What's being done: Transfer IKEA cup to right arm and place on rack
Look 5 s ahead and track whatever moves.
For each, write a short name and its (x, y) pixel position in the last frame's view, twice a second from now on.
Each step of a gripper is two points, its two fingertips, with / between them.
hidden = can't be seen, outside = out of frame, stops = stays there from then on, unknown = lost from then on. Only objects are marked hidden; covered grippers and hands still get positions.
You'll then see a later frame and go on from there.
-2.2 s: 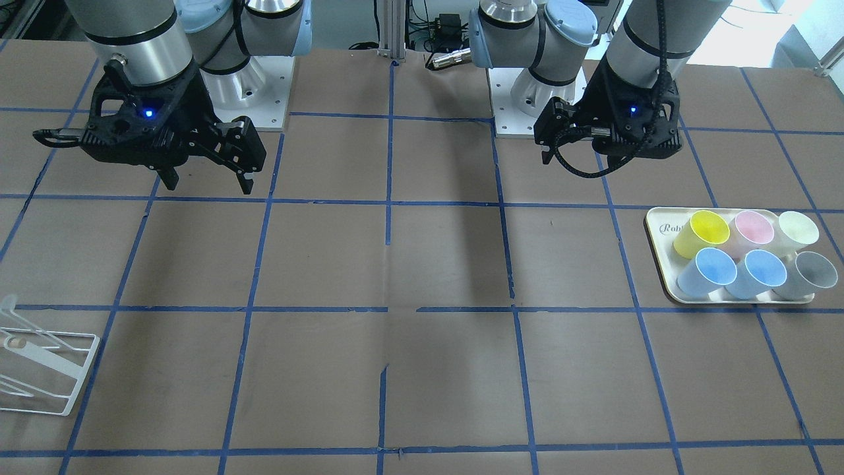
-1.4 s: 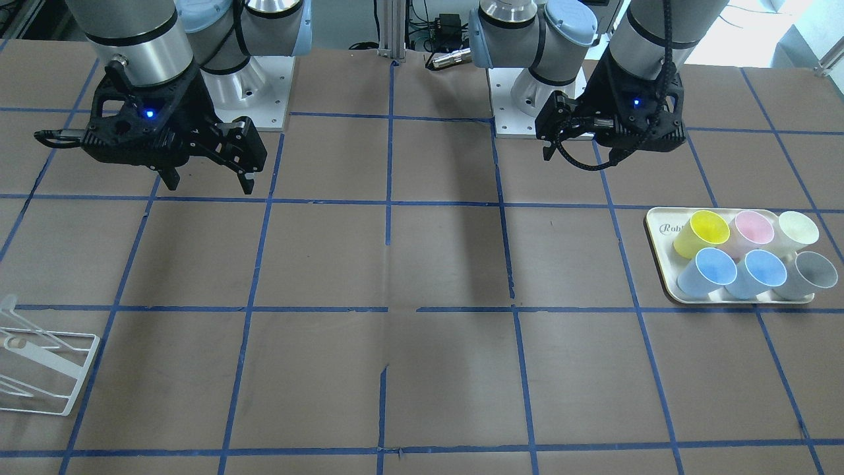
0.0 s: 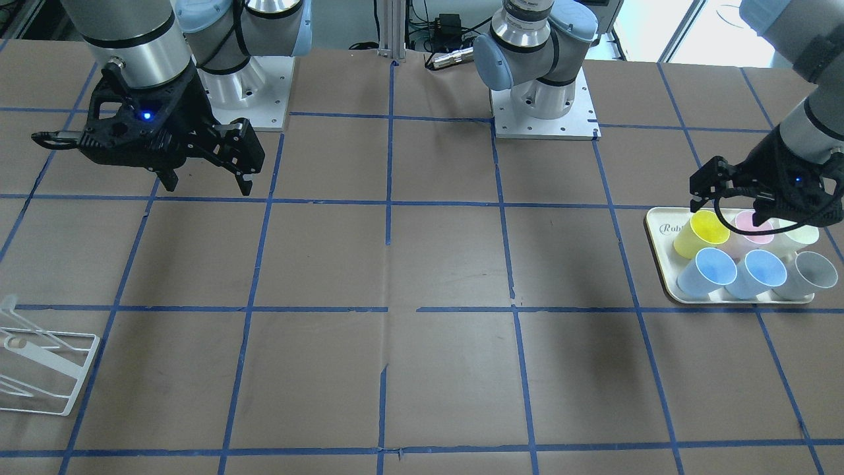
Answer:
robot's left gripper: (750, 221)/(693, 209) (769, 247)/(718, 227) (775, 274)/(725, 248) (766, 285)/(723, 261) (759, 292)/(722, 270) (751, 294)/(716, 271) (744, 294)/(711, 271) (737, 295)/(707, 272) (729, 294)/(706, 277) (716, 285)/(714, 284) (716, 285)/(714, 284)

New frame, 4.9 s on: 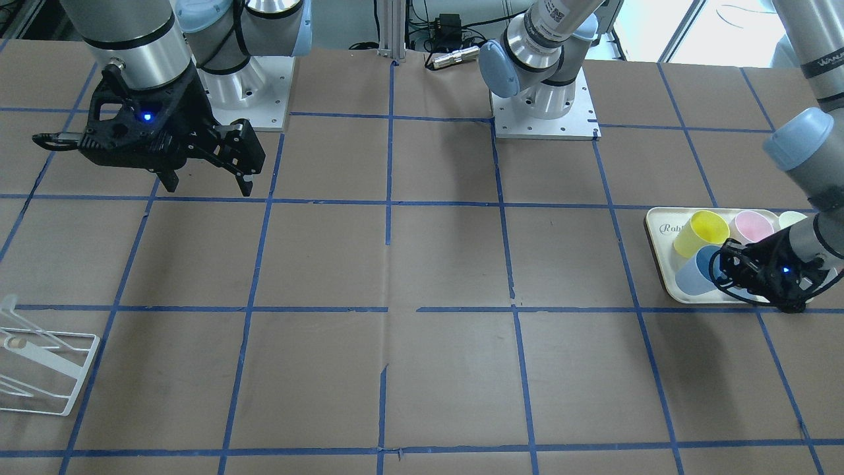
light blue plastic cup: (702, 270) (660, 272) (595, 250) (519, 216) (457, 190) (395, 165) (354, 146) (339, 138) (326, 131) (317, 128) (307, 124)
robot's left gripper: (718, 285)/(716, 284) (688, 288)/(687, 287) (607, 269)/(606, 268) (522, 229)/(522, 228) (433, 205)/(432, 203) (380, 183)/(380, 182) (347, 154)/(347, 152) (334, 150)/(334, 148) (328, 153)/(328, 152) (311, 143)/(311, 141) (310, 141)/(310, 140)
robot's right gripper: (245, 191)/(176, 187) (232, 193)/(164, 189) (219, 173)/(155, 177) (198, 124)/(158, 155) (212, 65)/(202, 120) (242, 58)/(248, 120) (234, 78)/(251, 136) (225, 87)/(249, 143) (247, 92)/(267, 147) (273, 104)/(287, 160) (279, 100)/(290, 153)

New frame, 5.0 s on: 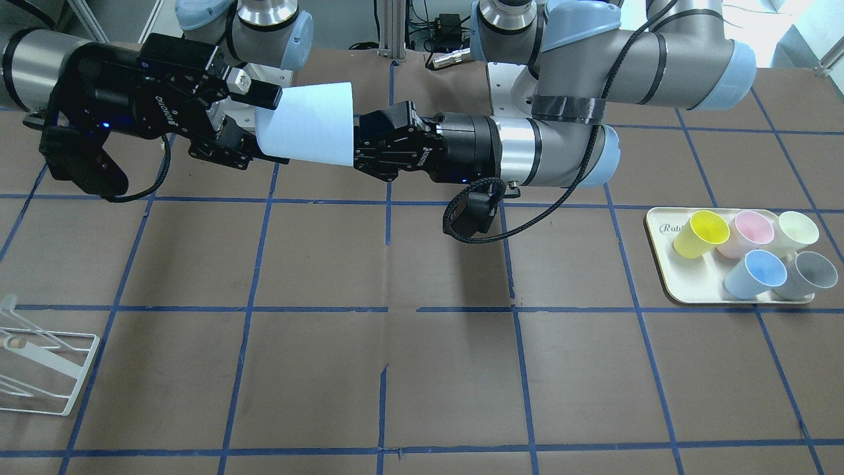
light blue plastic cup: (307, 124) (307, 124) (304, 129) (300, 135) (285, 144) (183, 183) (82, 222) (43, 251) (11, 280) (11, 290) (13, 298)
robot's left gripper: (310, 141)/(310, 140) (310, 141)/(310, 140) (313, 150)/(313, 136) (348, 166)/(353, 134) (427, 185)/(423, 163) (548, 200)/(512, 188) (644, 168)/(588, 167) (642, 152)/(582, 158) (612, 174)/(553, 178) (596, 180)/(538, 180) (607, 179)/(548, 180)
robot's right gripper: (279, 100)/(290, 153) (285, 101)/(294, 148) (288, 105)/(295, 143) (283, 112)/(290, 148) (280, 132)/(274, 162) (219, 189)/(188, 202) (92, 220)/(46, 217) (15, 260)/outside outside (0, 288)/outside (4, 299)/outside

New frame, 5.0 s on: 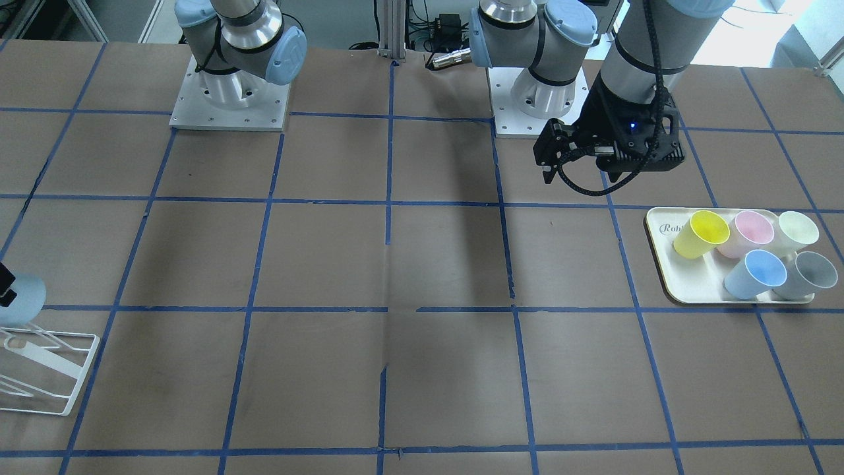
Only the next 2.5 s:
light blue plastic cup: (13, 298) (19, 303) (24, 309) (30, 314) stops
robot's right gripper: (4, 299)/outside (2, 306)/outside outside (41, 219)/outside (164, 179)/(95, 176) (228, 182)/(159, 180)

